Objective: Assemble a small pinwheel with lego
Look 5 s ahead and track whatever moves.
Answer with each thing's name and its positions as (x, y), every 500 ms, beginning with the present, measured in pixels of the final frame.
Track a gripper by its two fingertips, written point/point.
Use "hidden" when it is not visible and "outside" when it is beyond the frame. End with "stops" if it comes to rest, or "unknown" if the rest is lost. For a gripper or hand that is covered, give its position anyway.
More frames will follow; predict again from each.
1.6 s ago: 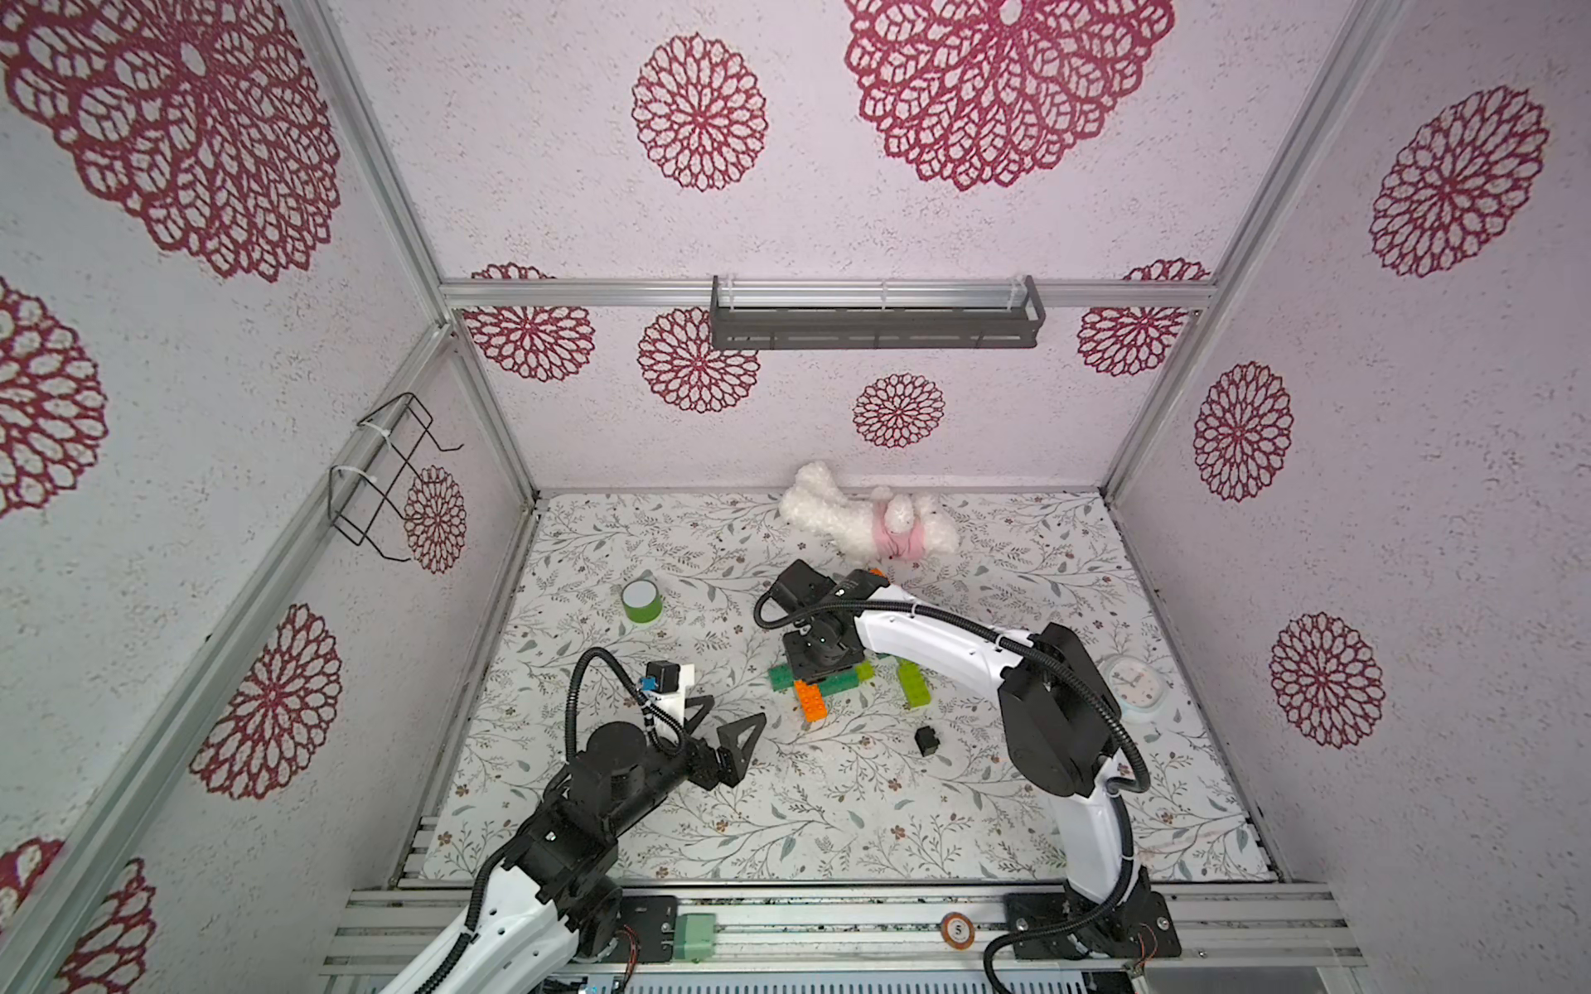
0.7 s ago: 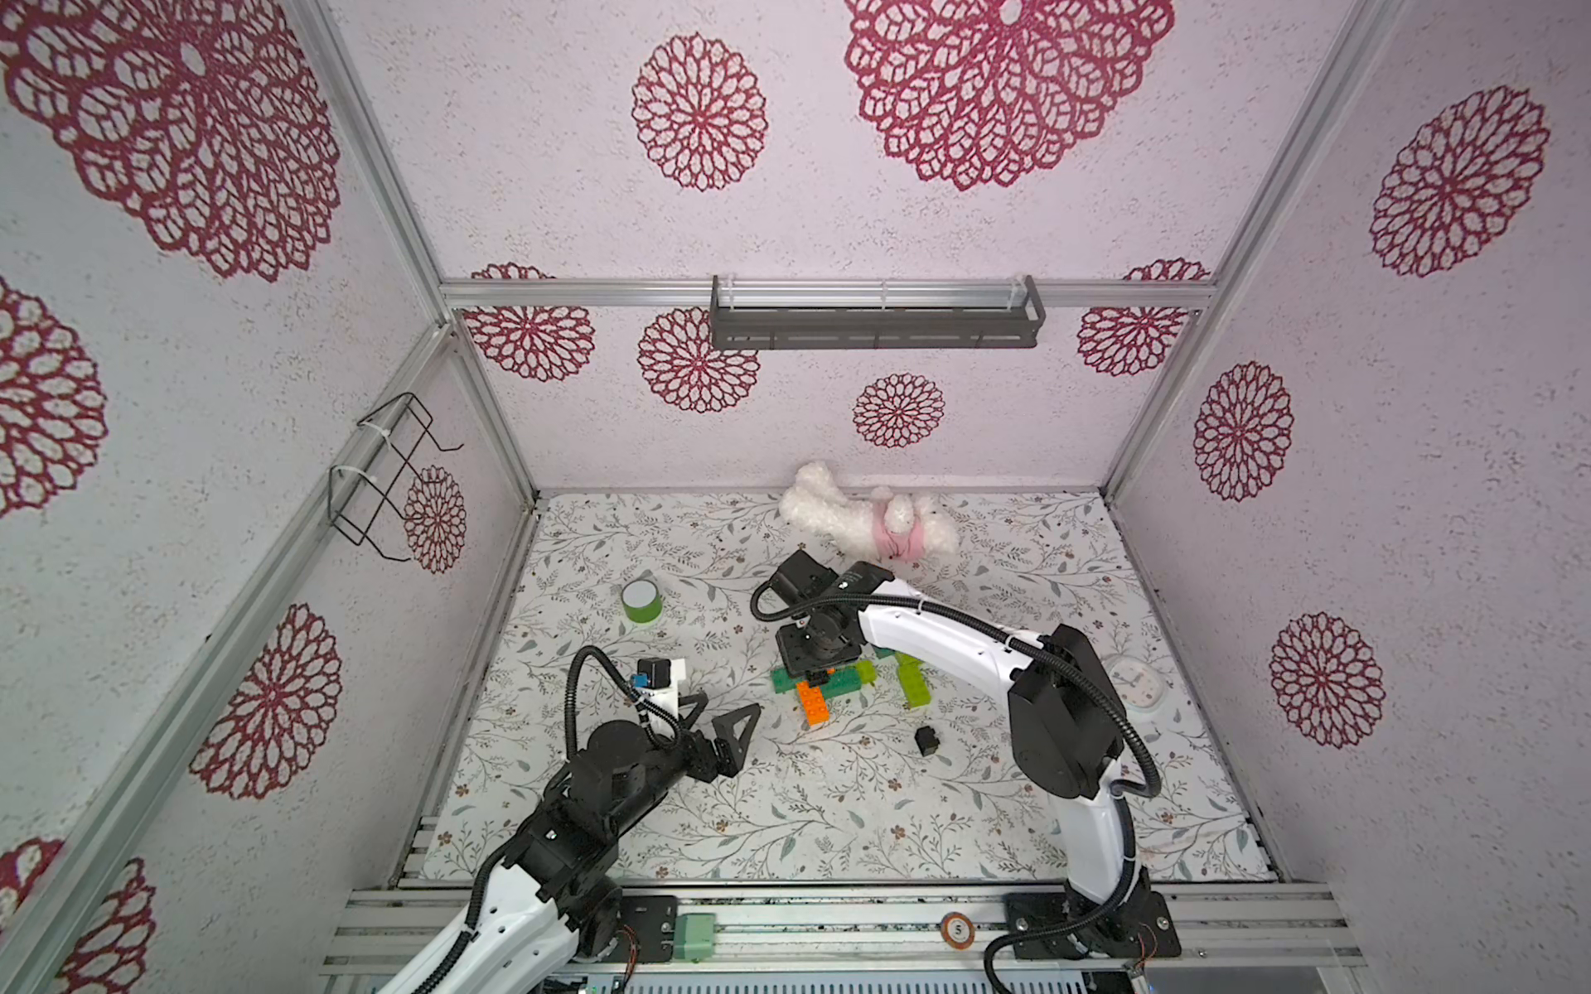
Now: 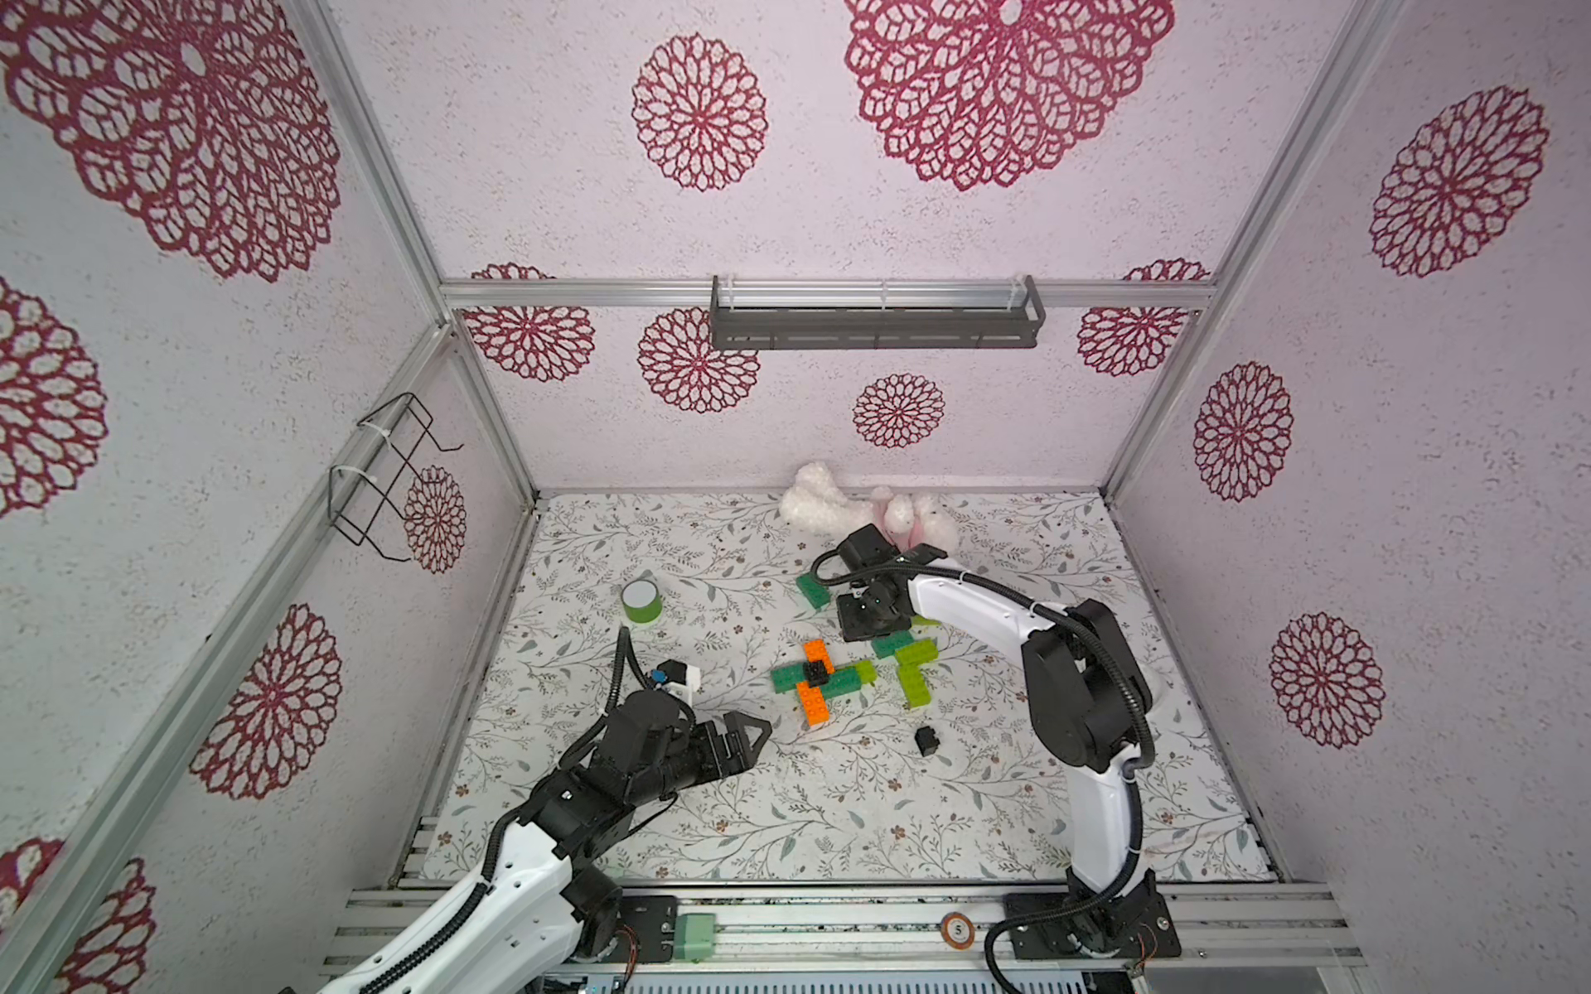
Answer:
orange and green lego pinwheel: (818, 681) (818, 683) (818, 686) (816, 693) (814, 697) (813, 698) (814, 696) (815, 693) (776, 663) (743, 634) (742, 628)
robot's left gripper: (724, 745)/(771, 730) (724, 717)/(774, 698) (714, 705)/(765, 679) (726, 692)/(786, 670) (785, 676)/(836, 670) (800, 670)/(831, 666) (801, 674)/(827, 671) (805, 669)/(827, 666) (761, 643)/(783, 639) (735, 612)/(755, 609) (728, 599)/(748, 597)
robot's right gripper: (855, 626)/(857, 625) (852, 651)/(854, 651) (849, 711)/(851, 711) (836, 706)/(849, 704) (877, 660)/(921, 659) (883, 679)/(932, 674) stops

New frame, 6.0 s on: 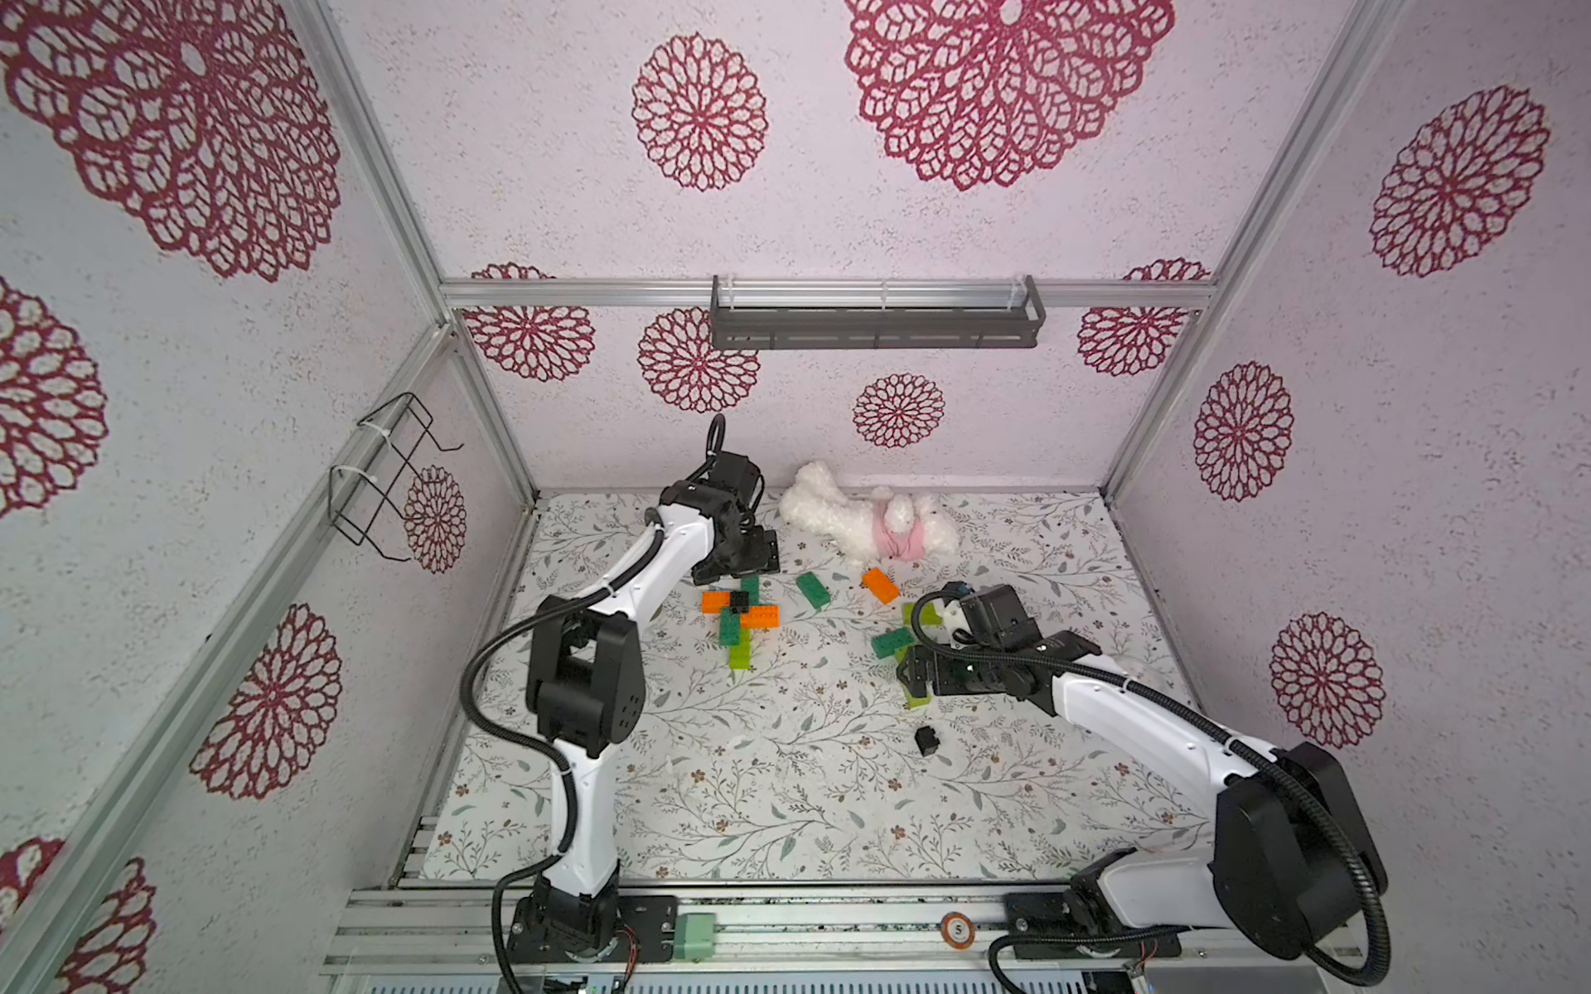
lime green lego brick: (912, 681) (912, 681) (912, 681) hidden hidden (865, 750) stops
lime green lego brick: hidden hidden hidden hidden (915, 651) (915, 651) hidden hidden (912, 671) (902, 681) (902, 681)
robot's left gripper: (718, 574)/(770, 565) (677, 553)/(738, 540) (672, 605)/(734, 597) (659, 634)/(722, 630) (668, 656)/(727, 651) (664, 661)/(723, 657) (713, 659)/(770, 670) (759, 649)/(818, 678) (747, 646)/(807, 676) stops
robot's right gripper: (900, 671)/(953, 669) (905, 686)/(945, 682) (895, 679)/(912, 676) (862, 700)/(881, 699) (856, 744)/(875, 744) (838, 738)/(878, 737) (897, 619)/(934, 622) (919, 620)/(924, 620) (924, 649)/(929, 649) (915, 671)/(933, 672) (885, 673)/(916, 673)

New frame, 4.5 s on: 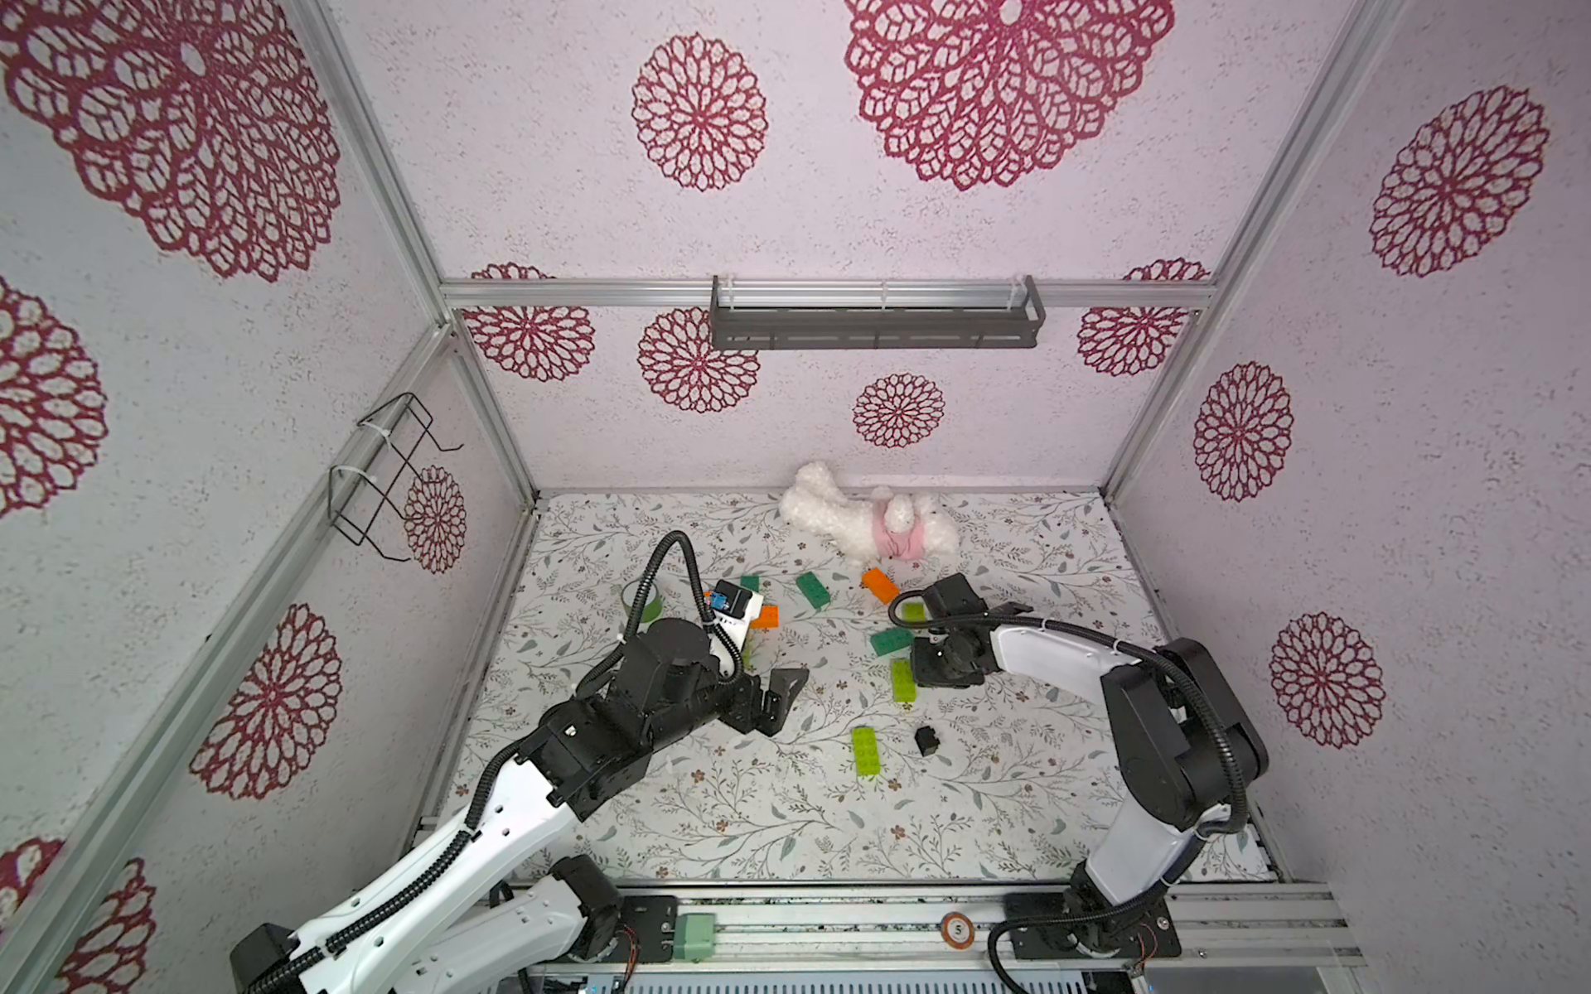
lime green lego brick: (902, 681) (902, 681) (902, 681) hidden hidden hidden hidden hidden (860, 708) stops
robot's left gripper: (745, 645)/(806, 675) (737, 649)/(799, 677) (737, 649)/(798, 677) (721, 653)/(786, 679) (720, 658)/(784, 685) (721, 661)/(786, 690) (720, 663)/(785, 694) (719, 663)/(784, 694) (713, 662)/(780, 689) (706, 665)/(767, 672) (711, 668)/(770, 674)
robot's right gripper: (915, 671)/(933, 672) (885, 673)/(916, 673) (889, 679)/(908, 678) (865, 688)/(882, 687) (846, 689)/(863, 689) (847, 704)/(865, 703) (847, 711)/(869, 710) (842, 712)/(872, 711) (846, 654)/(893, 649) (851, 625)/(897, 617) (850, 633)/(893, 626)

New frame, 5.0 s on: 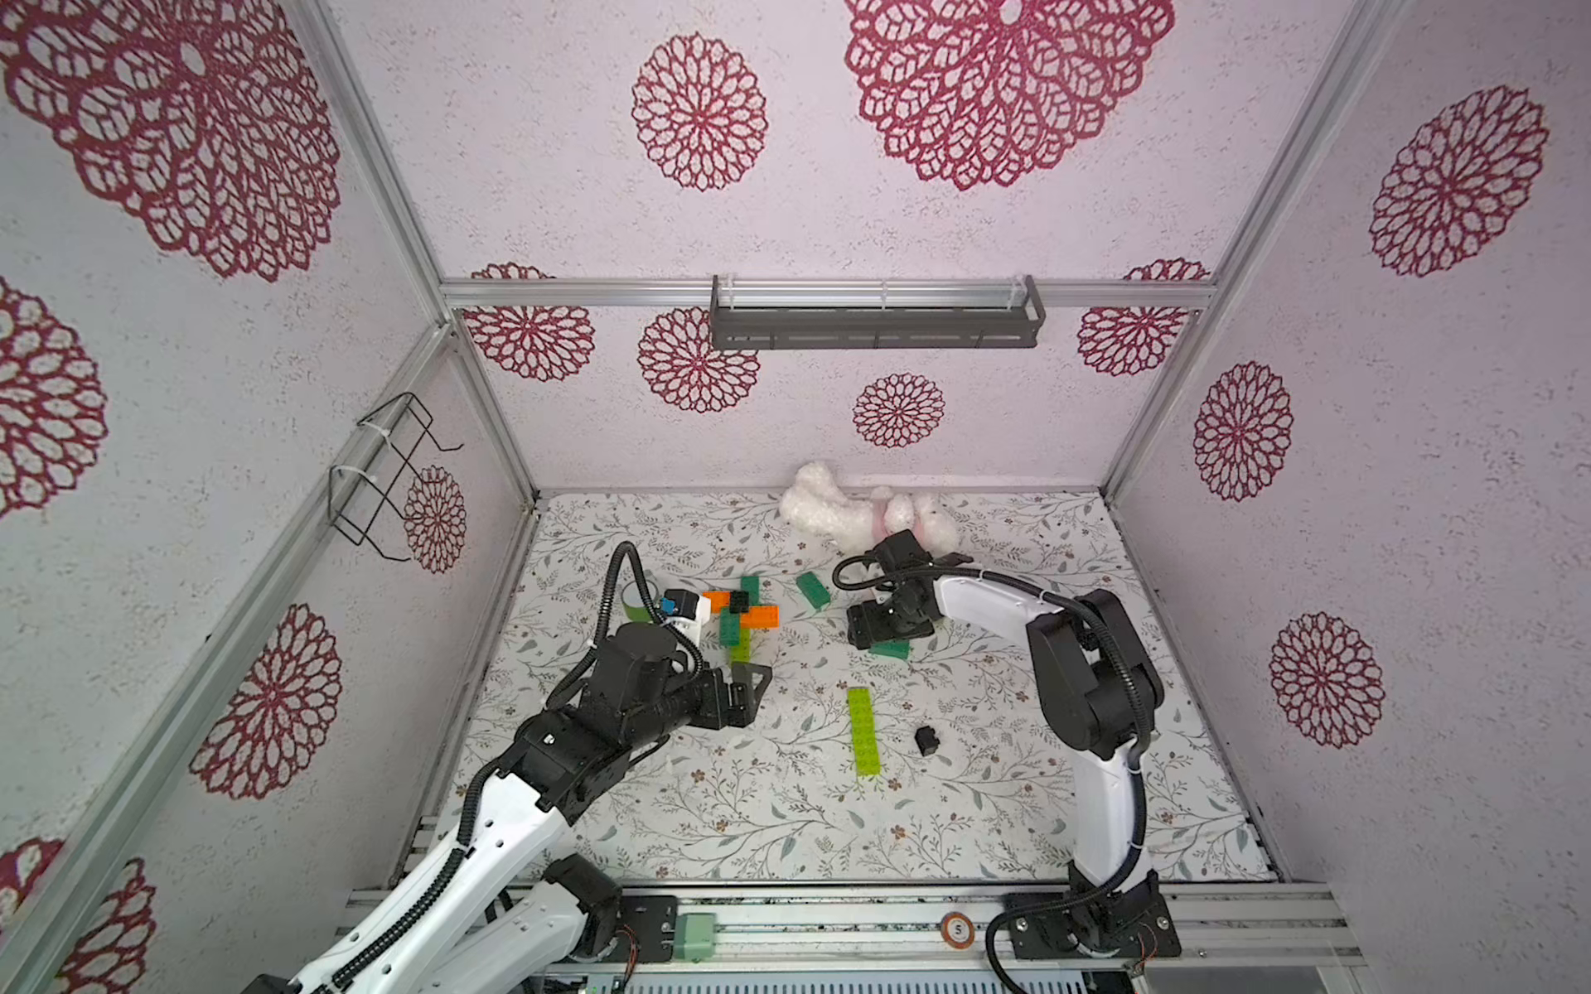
robot's left gripper: (711, 668)/(770, 674) (711, 667)/(771, 671) (719, 676)/(775, 678) (718, 679)/(775, 681) (723, 670)/(777, 669) (758, 697)/(813, 715) (743, 697)/(800, 713) stops
robot's right gripper: (851, 636)/(894, 628) (869, 650)/(901, 644) (874, 647)/(895, 643) (873, 652)/(894, 647) (875, 651)/(892, 647) (867, 671)/(886, 668) (862, 712)/(881, 711) stops

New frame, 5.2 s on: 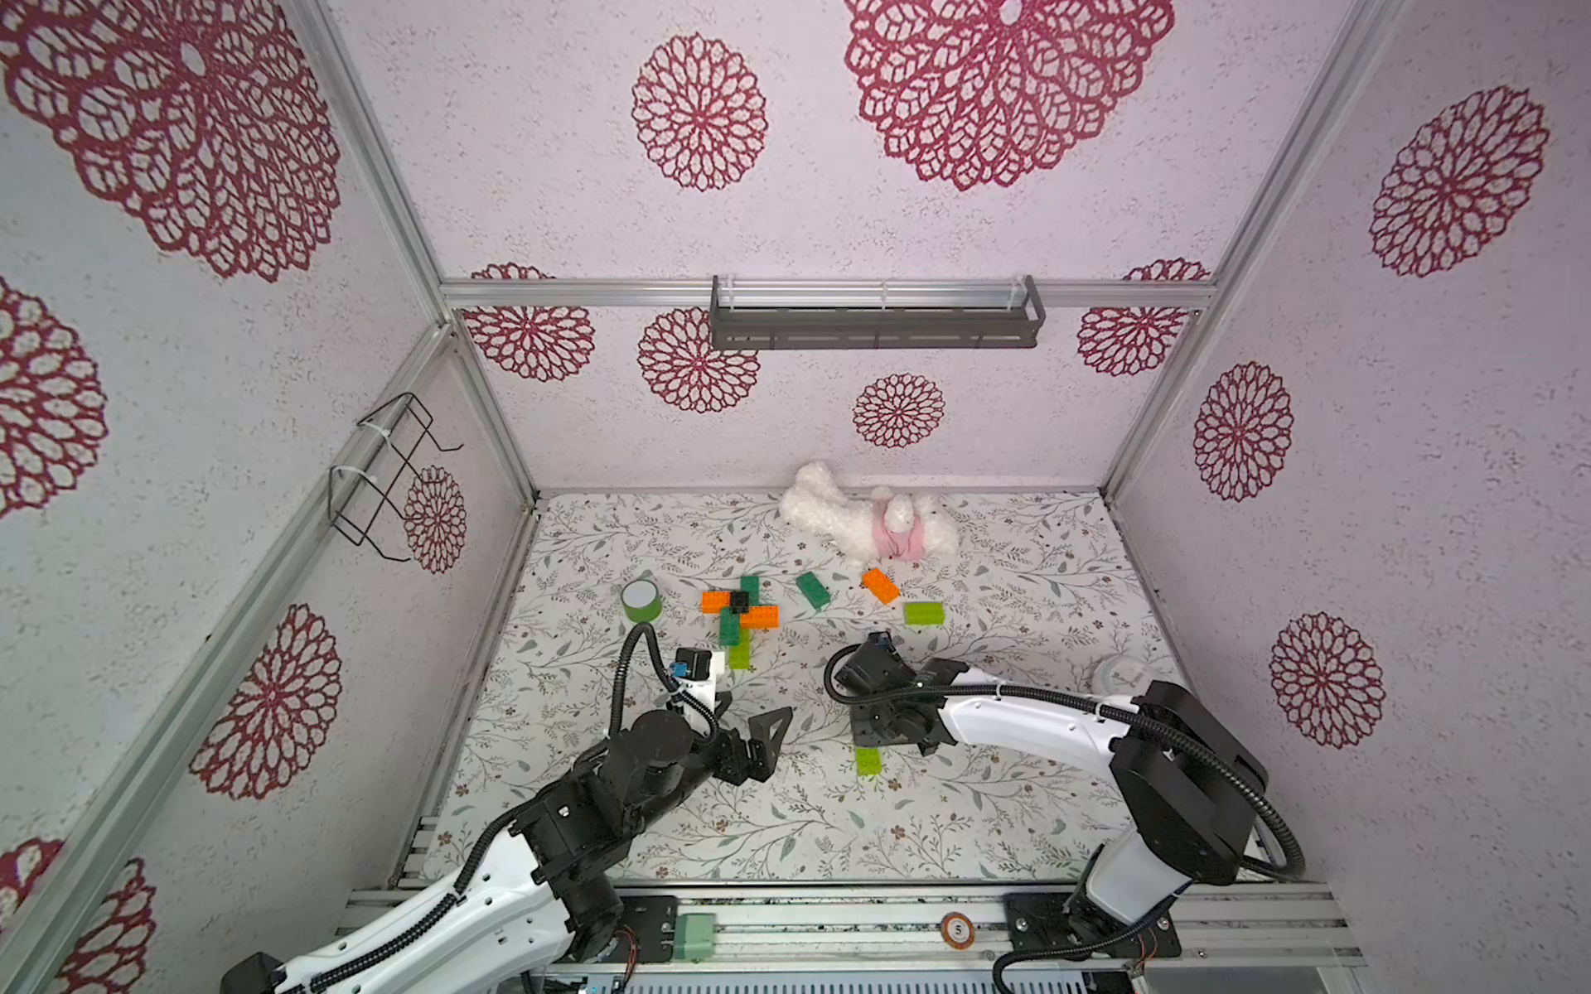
robot's left gripper: (732, 697)/(790, 713) (732, 697)/(790, 712) (730, 696)/(789, 711) (729, 697)/(788, 712) (727, 698)/(787, 712) (724, 694)/(784, 707) (720, 676)/(778, 677) stops
robot's right gripper: (863, 723)/(882, 722) (862, 724)/(882, 723) (864, 725)/(883, 723) (863, 723)/(882, 721) (860, 727)/(891, 722) (861, 662)/(913, 658) (917, 601)/(969, 604) (898, 600)/(941, 604) (892, 628)/(931, 630) (888, 597)/(932, 601) (871, 609)/(912, 611)

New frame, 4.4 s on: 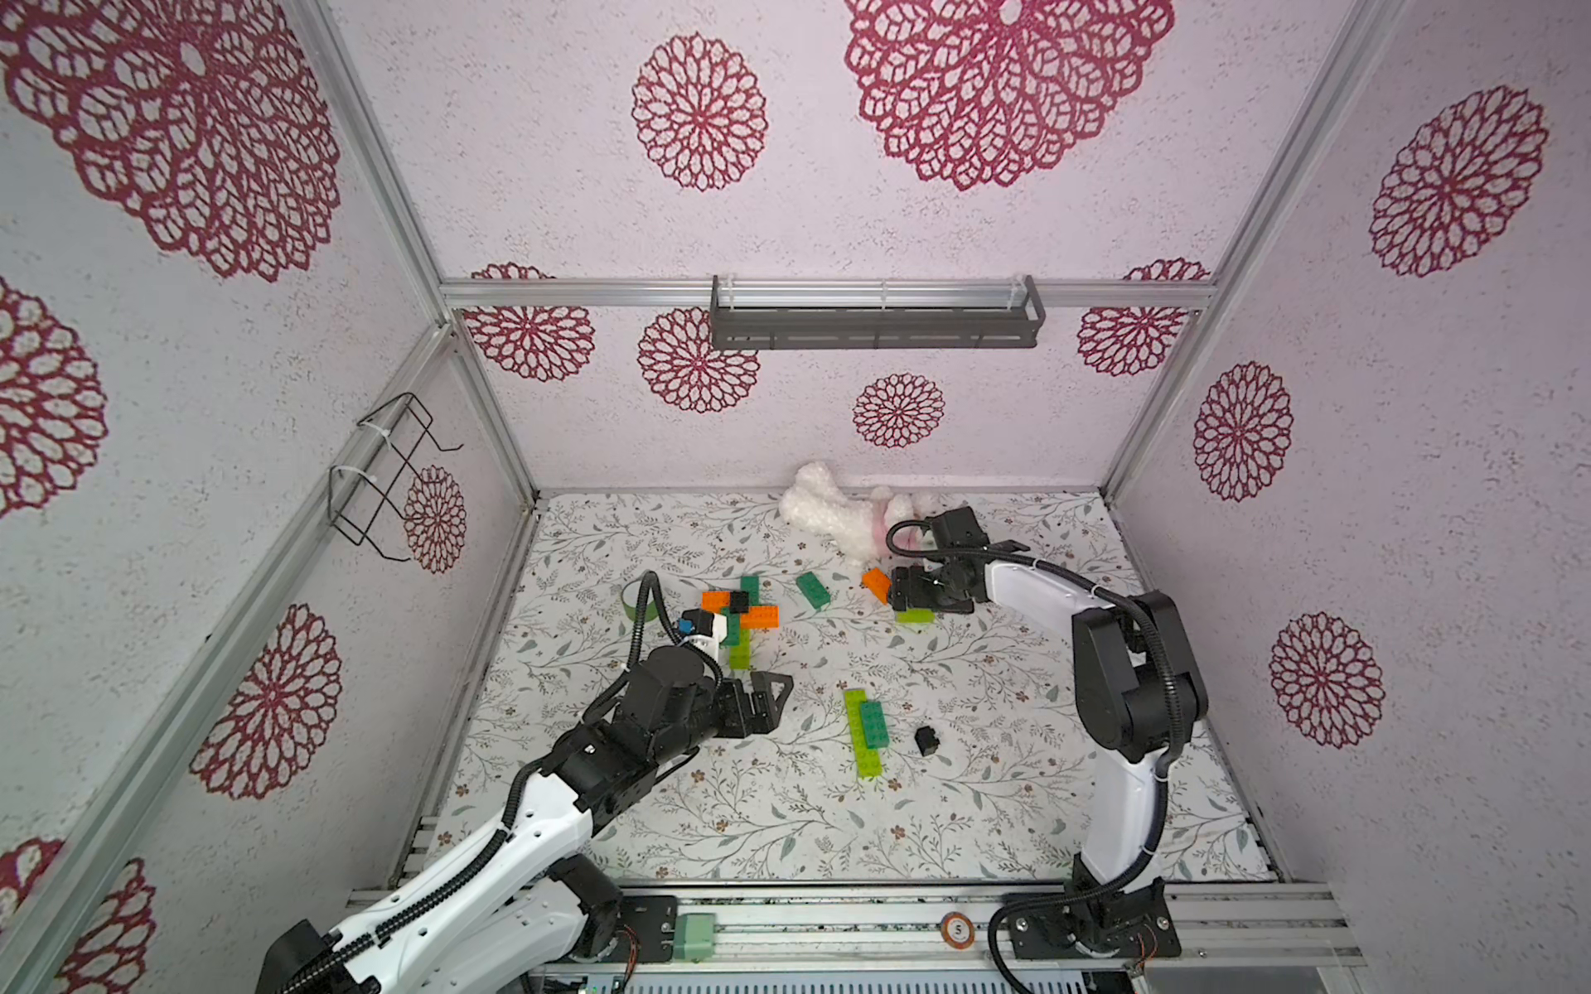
lime green lego brick: (915, 614) (896, 617) hidden hidden (855, 624) (857, 624) (858, 624) (858, 624) (834, 647) (818, 690) (813, 706)
robot's left gripper: (735, 684)/(790, 681) (731, 680)/(785, 677) (743, 667)/(802, 673) (798, 618)/(842, 645) (834, 613)/(859, 644) (834, 615)/(851, 645) (840, 607)/(853, 637) (842, 619)/(852, 636) (809, 652)/(825, 666) (792, 708)/(810, 720) (780, 715)/(810, 734)
robot's right gripper: (889, 594)/(934, 597) (878, 607)/(919, 610) (835, 619)/(874, 617) (909, 589)/(958, 598) (919, 632)/(965, 642) (919, 646)/(965, 656) (918, 654)/(962, 665) (918, 657)/(962, 668) (916, 660)/(962, 670) (875, 678)/(920, 676) (866, 678)/(912, 673)

